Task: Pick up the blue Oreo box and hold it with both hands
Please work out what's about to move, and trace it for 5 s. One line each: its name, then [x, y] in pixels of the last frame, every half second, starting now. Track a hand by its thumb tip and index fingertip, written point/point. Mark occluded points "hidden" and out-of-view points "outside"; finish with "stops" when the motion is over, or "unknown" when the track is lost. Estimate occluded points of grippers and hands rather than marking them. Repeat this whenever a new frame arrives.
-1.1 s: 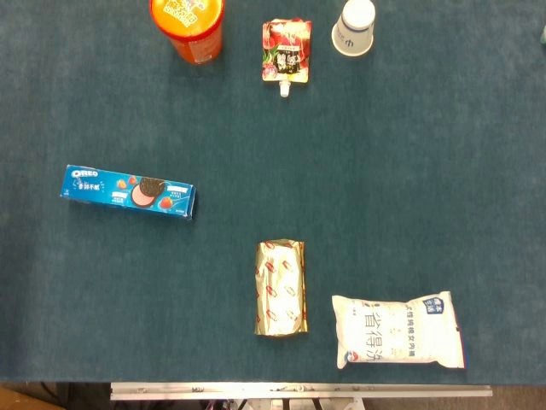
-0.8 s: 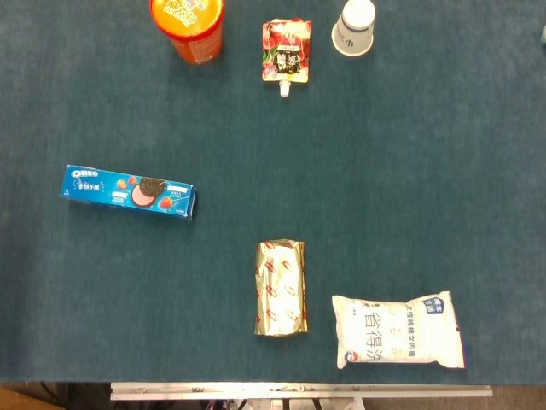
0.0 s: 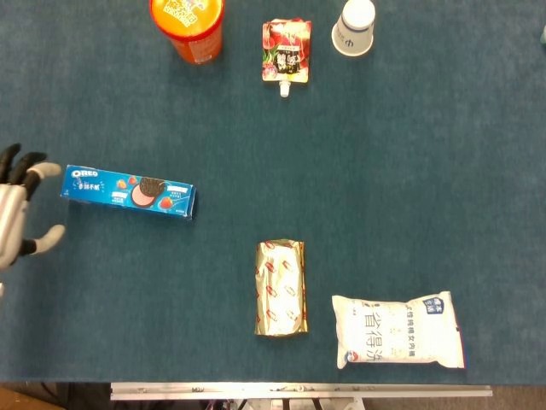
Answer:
blue Oreo box: [128, 192] [128, 192] [128, 192] [128, 192] [129, 196] [131, 192] [146, 182] [173, 173] [187, 161] [202, 149] [214, 144]
left robot hand: [62, 228]/[59, 169] [95, 225]/[102, 158] [105, 217]/[114, 153] [105, 215]/[112, 163] [106, 214]/[108, 174] [109, 212]/[108, 173] [124, 203]/[122, 164] [152, 194]/[150, 155] [167, 182]/[165, 142] [181, 169]/[180, 129] [192, 165]/[191, 124]
right robot hand: outside outside outside outside outside outside outside [483, 196]/[491, 126] [426, 192]/[426, 121] [381, 184]/[378, 112] [349, 182]/[347, 107]

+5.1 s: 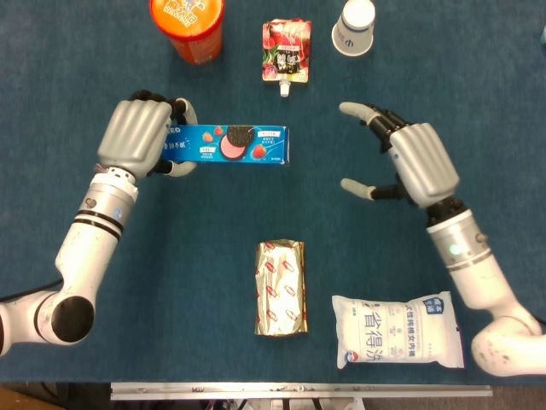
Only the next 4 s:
blue Oreo box: [217, 143] [223, 141] [231, 146] [241, 151] [247, 155] [250, 159] [251, 161] [252, 159] [253, 155]
left robot hand: [195, 164]/[194, 124] [202, 162]/[199, 121] [209, 167]/[208, 126] [219, 171]/[219, 131] [224, 175]/[224, 134] [227, 179]/[227, 138] [228, 181]/[228, 141] [224, 182]/[227, 137] [219, 181]/[227, 131]
right robot hand: [343, 182]/[341, 107] [321, 183]/[322, 108] [306, 181]/[309, 105] [290, 182]/[293, 108] [284, 182]/[285, 125] [284, 182]/[286, 138] [285, 182]/[289, 140] [286, 180]/[291, 138] [288, 178]/[293, 136]

